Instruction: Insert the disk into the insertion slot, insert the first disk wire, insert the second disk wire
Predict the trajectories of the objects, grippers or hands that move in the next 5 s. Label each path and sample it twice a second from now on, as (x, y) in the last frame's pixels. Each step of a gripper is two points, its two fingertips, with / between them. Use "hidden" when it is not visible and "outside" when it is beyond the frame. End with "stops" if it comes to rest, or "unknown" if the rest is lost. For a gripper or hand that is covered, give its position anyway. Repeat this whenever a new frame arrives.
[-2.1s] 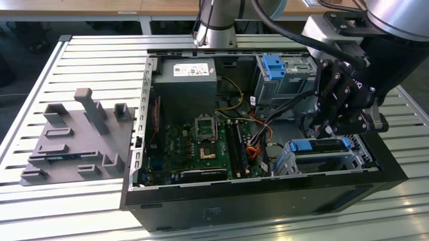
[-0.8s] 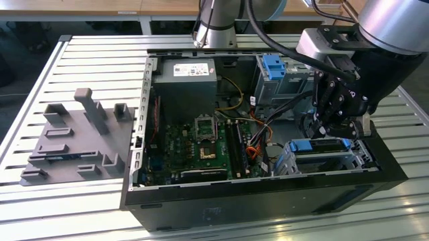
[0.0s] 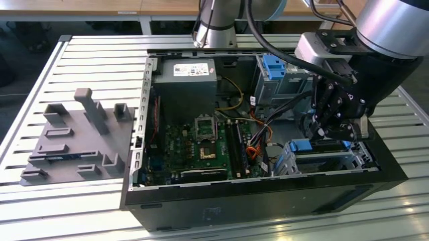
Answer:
power cable with red wires and black connector: (310, 129) (311, 129) (313, 128) (318, 127) (322, 127) stops
gripper: (314, 137)/(314, 137) (314, 137)/(314, 137) (317, 137)/(317, 137) (324, 136)/(324, 136) (331, 135)/(331, 135) (331, 133)/(331, 133) (329, 130)/(330, 130) (330, 128)/(330, 128) (330, 123)/(331, 124) (330, 119)/(333, 126) (330, 119)/(333, 125)

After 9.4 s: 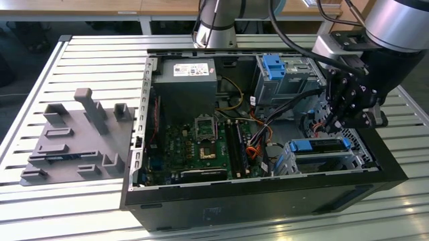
gripper: (330, 127)/(331, 130) (330, 131)/(332, 134) (330, 131)/(332, 134) (331, 133)/(333, 136) (331, 134)/(332, 137) (331, 136)/(333, 139) stops

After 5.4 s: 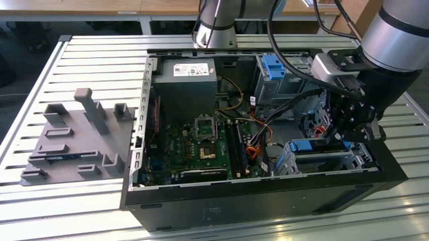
gripper: (330, 138)/(332, 141) (330, 139)/(332, 141) (329, 138)/(332, 142) (331, 135)/(334, 141) (332, 134)/(334, 139) (334, 135)/(334, 136) (335, 135)/(335, 135) (334, 135)/(335, 135) (331, 135)/(331, 135) (325, 136)/(325, 136) (319, 136)/(319, 136)

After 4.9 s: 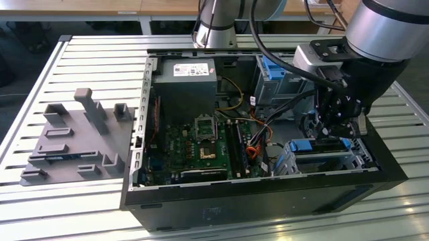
gripper: (321, 136)/(321, 136) (315, 136)/(315, 136) (314, 133)/(314, 133) (314, 128)/(314, 128) (313, 124)/(313, 124) (311, 119)/(311, 120) (309, 115)/(309, 115) stops

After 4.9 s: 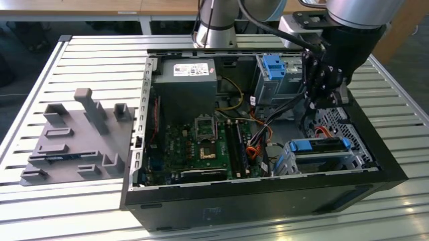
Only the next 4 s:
gripper: (307, 113)/(308, 113) (308, 111)/(309, 114) (307, 112)/(311, 117) (308, 114)/(312, 122) (309, 118)/(314, 124) (312, 122)/(313, 124) stops

